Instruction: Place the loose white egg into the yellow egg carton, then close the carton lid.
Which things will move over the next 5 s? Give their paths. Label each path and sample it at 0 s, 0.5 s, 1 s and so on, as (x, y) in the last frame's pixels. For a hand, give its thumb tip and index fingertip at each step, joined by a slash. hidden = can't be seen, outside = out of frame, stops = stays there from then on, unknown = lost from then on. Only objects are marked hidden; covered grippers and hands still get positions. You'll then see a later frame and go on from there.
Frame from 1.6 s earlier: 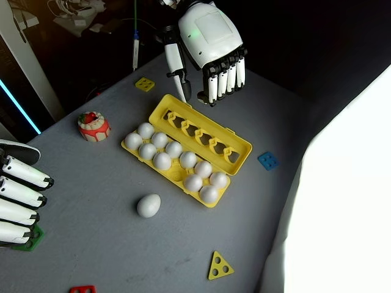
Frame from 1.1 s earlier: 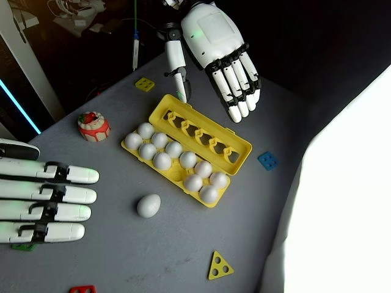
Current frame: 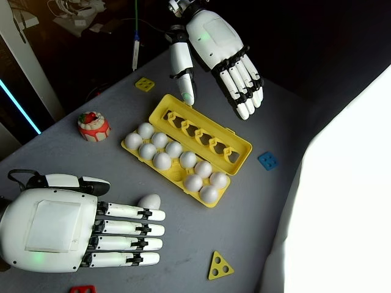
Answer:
left robot hand: (109, 186)/(165, 215) (118, 186)/(171, 211) (126, 186)/(177, 207) (134, 187)/(182, 204) (136, 192)/(180, 207) (135, 195)/(179, 208) (135, 196)/(177, 209) (135, 195)/(178, 209) (137, 195)/(176, 208) stops
right robot hand: (190, 105)/(245, 119) (189, 106)/(240, 121) (187, 107)/(234, 123) (187, 108)/(230, 125) (188, 108)/(233, 126) (190, 108)/(235, 126) (185, 108)/(232, 127) stops

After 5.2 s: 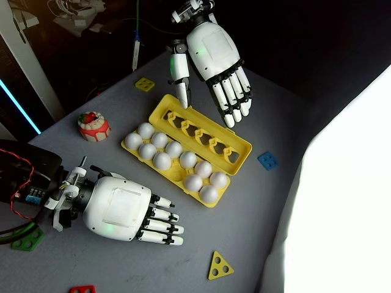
white egg: hidden hidden hidden hidden (183, 160) (180, 166) (178, 171) stops
left robot hand: (140, 194)/(173, 206) (150, 183)/(182, 196) (162, 167)/(193, 182) (175, 152)/(204, 168) (183, 145)/(210, 162) (181, 150)/(210, 170) (177, 155)/(211, 178) (136, 181)/(177, 211) (92, 210)/(138, 245) (69, 227)/(116, 264) (69, 230)/(116, 267)
right robot hand: (185, 108)/(231, 127) (185, 108)/(231, 127) (185, 108)/(231, 127) (185, 109)/(230, 128) (185, 109)/(230, 128) (189, 109)/(234, 127) (194, 109)/(240, 126) (207, 109)/(246, 123) (213, 111)/(244, 121) (210, 115)/(232, 124) (205, 118)/(222, 127)

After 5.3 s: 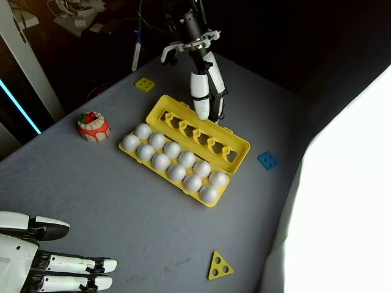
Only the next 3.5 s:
white egg: (176, 173) (173, 175) (170, 177) (167, 180) (164, 183) (162, 185) hidden hidden
yellow egg carton: (185, 151) (183, 154) (182, 156) (179, 160) (173, 167) (169, 173) stops
left robot hand: (70, 228)/(117, 264) (70, 226)/(118, 262) (71, 224)/(119, 260) (71, 223)/(119, 258) stops
right robot hand: (203, 119)/(216, 126) (201, 121)/(214, 128) (199, 123)/(212, 130) (185, 124)/(201, 135) (155, 123)/(177, 145) (126, 124)/(152, 151) (115, 125)/(144, 153) (125, 125)/(155, 154)

